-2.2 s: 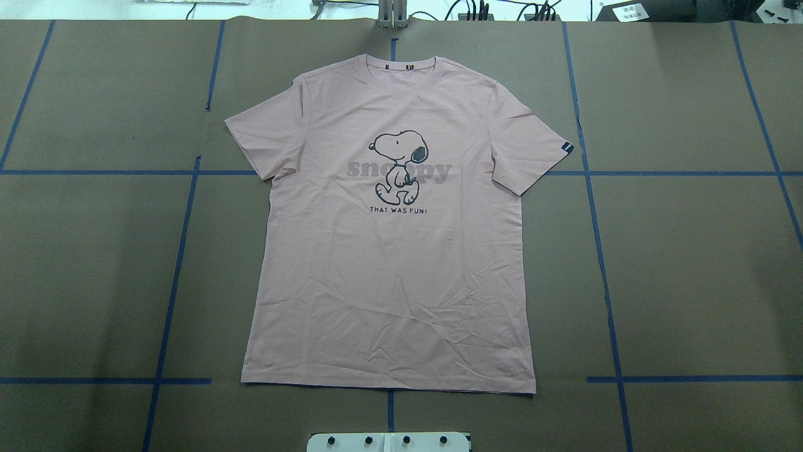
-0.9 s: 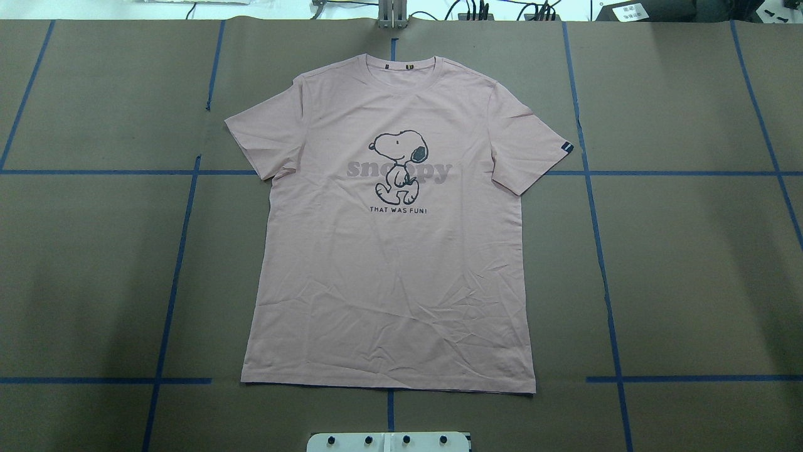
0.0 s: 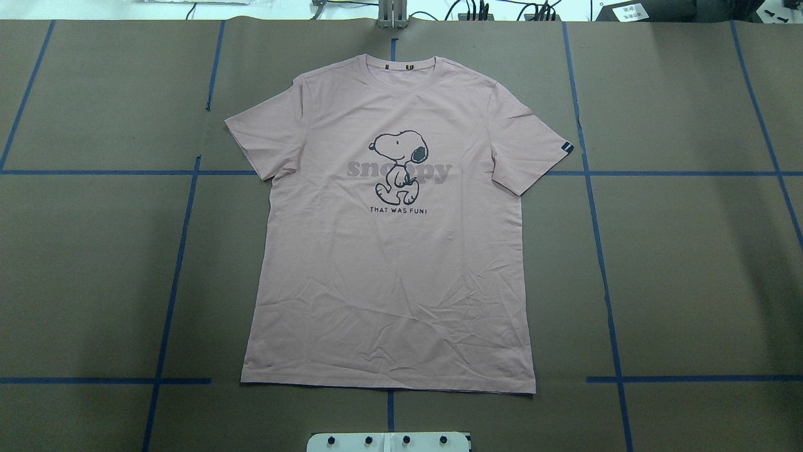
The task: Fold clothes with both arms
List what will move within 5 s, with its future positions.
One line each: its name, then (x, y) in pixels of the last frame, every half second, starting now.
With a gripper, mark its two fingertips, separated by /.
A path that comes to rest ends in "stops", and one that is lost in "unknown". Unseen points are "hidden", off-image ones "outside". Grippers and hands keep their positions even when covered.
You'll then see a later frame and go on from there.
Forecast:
robot's left gripper: outside outside/(9, 74) outside/(28, 81) stops
robot's right gripper: outside (734, 62)/(779, 60) (614, 91)/(659, 91) (576, 120)/(612, 120) (562, 139)/(593, 139) (559, 144)/(585, 144) (555, 144)/(575, 144) (554, 143)/(573, 143) (555, 146)/(575, 146) (558, 148)/(573, 148) (546, 134)/(547, 134)

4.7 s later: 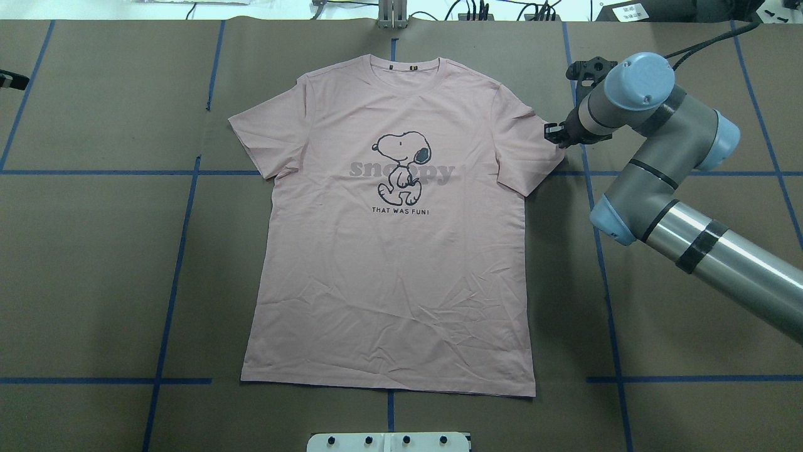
robot's left gripper: outside/(28, 83) outside/(28, 83) outside/(27, 83) outside/(28, 82) (10, 50)/(41, 80) (84, 65)/(118, 87) (163, 93)/(192, 101) (202, 105)/(227, 109) (221, 113)/(242, 116) (230, 117)/(248, 119) (246, 122)/(250, 122)
robot's right gripper: (561, 145)/(561, 145) (527, 124)/(528, 124) (478, 126)/(479, 127) (466, 129)/(475, 131) (460, 110)/(500, 115) (535, 94)/(582, 92) (634, 121)/(679, 114) (653, 131)/(698, 123) stops

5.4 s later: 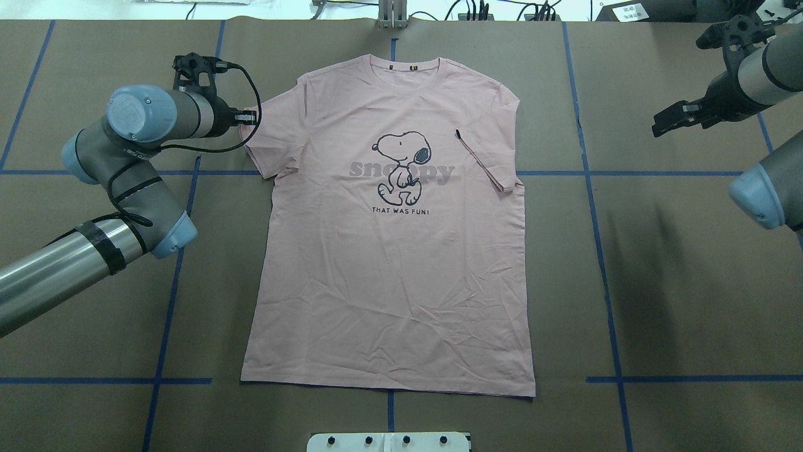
robot's left gripper: (251, 113)/(251, 113) (279, 100)/(280, 100) (320, 118)/(321, 118) (329, 115)/(337, 116) (305, 130)/(351, 134) (294, 190)/(341, 198) (277, 264)/(324, 270) (266, 334)/(295, 334) (242, 356)/(271, 357) (240, 370)/(263, 371) (250, 372)/(255, 372)
robot's right gripper: (655, 132)/(699, 125) (654, 132)/(699, 124) (653, 130)/(698, 123) (651, 129)/(696, 122) (630, 132)/(676, 131) (569, 218)/(618, 223) (532, 322)/(580, 333) (528, 364)/(573, 376) (526, 367)/(572, 380) stops

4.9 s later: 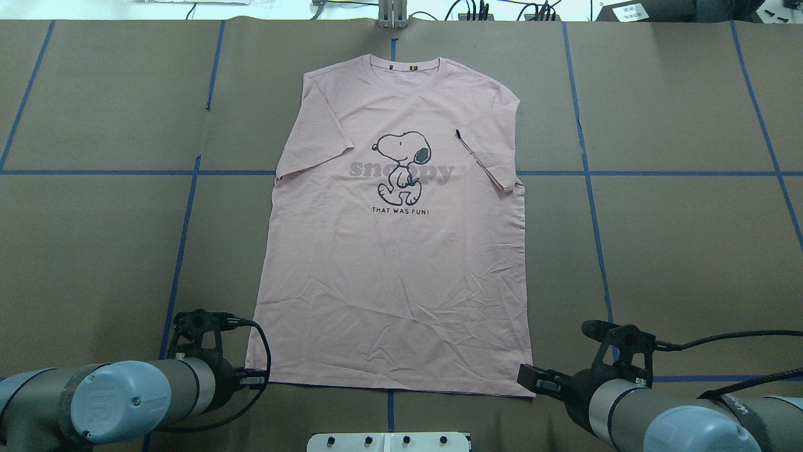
robot's left gripper: (246, 372)/(258, 372) (252, 372)/(253, 372) (256, 372)/(256, 372) (256, 373)/(257, 373) stops
robot's right gripper: (525, 371)/(571, 383) (523, 381)/(567, 393) (524, 393)/(553, 405) (518, 393)/(534, 402) (521, 390)/(540, 399) (523, 390)/(542, 399) (526, 384)/(541, 392) (528, 378)/(539, 384) (525, 379)/(537, 386) (521, 380)/(534, 386) (526, 383)/(527, 383)

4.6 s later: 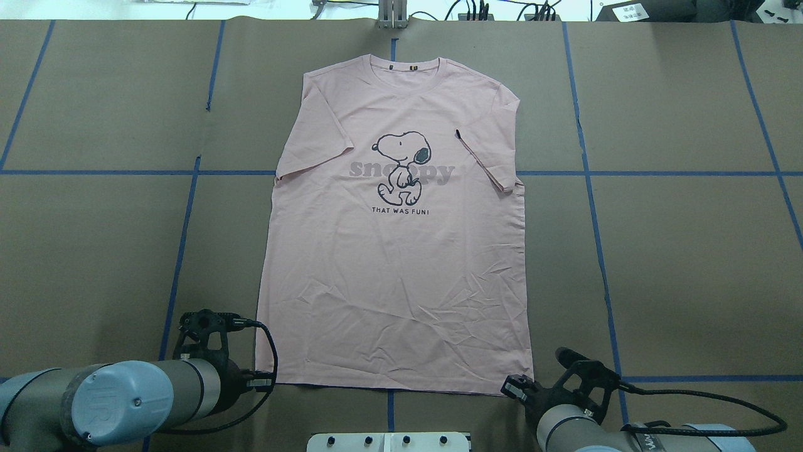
pink Snoopy T-shirt: (397, 230) (400, 231) (403, 250) (409, 286) (407, 264) (402, 232) (398, 216) (396, 206) stops
robot's left gripper: (260, 374)/(261, 374) (264, 374)/(265, 374) (268, 390)/(269, 390) (256, 401)/(257, 401) (266, 305)/(268, 305) (258, 193)/(259, 193) (257, 137)/(258, 137) (262, 120)/(267, 121) (245, 113)/(282, 122) (234, 153)/(278, 165) (245, 235)/(282, 241)
robot's right gripper: (521, 380)/(533, 386) (527, 382)/(528, 383) (536, 378)/(537, 379) (578, 409)/(579, 410) (561, 337)/(562, 338) (536, 211)/(537, 212) (534, 147)/(535, 147) (515, 122)/(523, 124) (495, 114)/(535, 121) (524, 116)/(568, 120) (532, 117)/(577, 119)

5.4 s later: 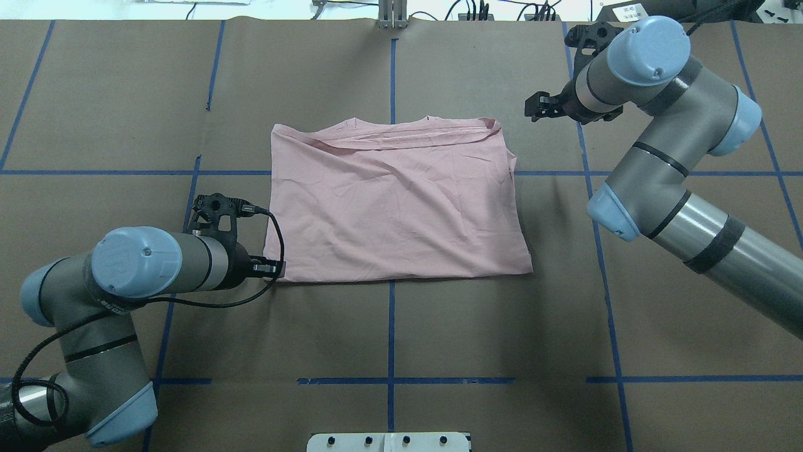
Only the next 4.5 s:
pink Snoopy T-shirt: (395, 203) (395, 203) (395, 203) (391, 201) (371, 190) (337, 164) (330, 157) (323, 150) stops
robot's left gripper: (255, 262)/(282, 265) (257, 269)/(282, 273) (268, 272)/(270, 273) (258, 261)/(258, 261) (222, 176)/(223, 176) (217, 81)/(218, 81) (214, 54)/(222, 57) (189, 51)/(225, 67) (183, 54)/(223, 71) (184, 57)/(223, 73)
robot's right gripper: (534, 118)/(579, 120) (535, 118)/(580, 121) (536, 118)/(581, 121) (537, 120)/(582, 122) (537, 120)/(583, 123) (537, 120)/(582, 123) (528, 119)/(573, 122) (466, 123)/(506, 131) (403, 127)/(430, 136) (400, 143)/(423, 150)

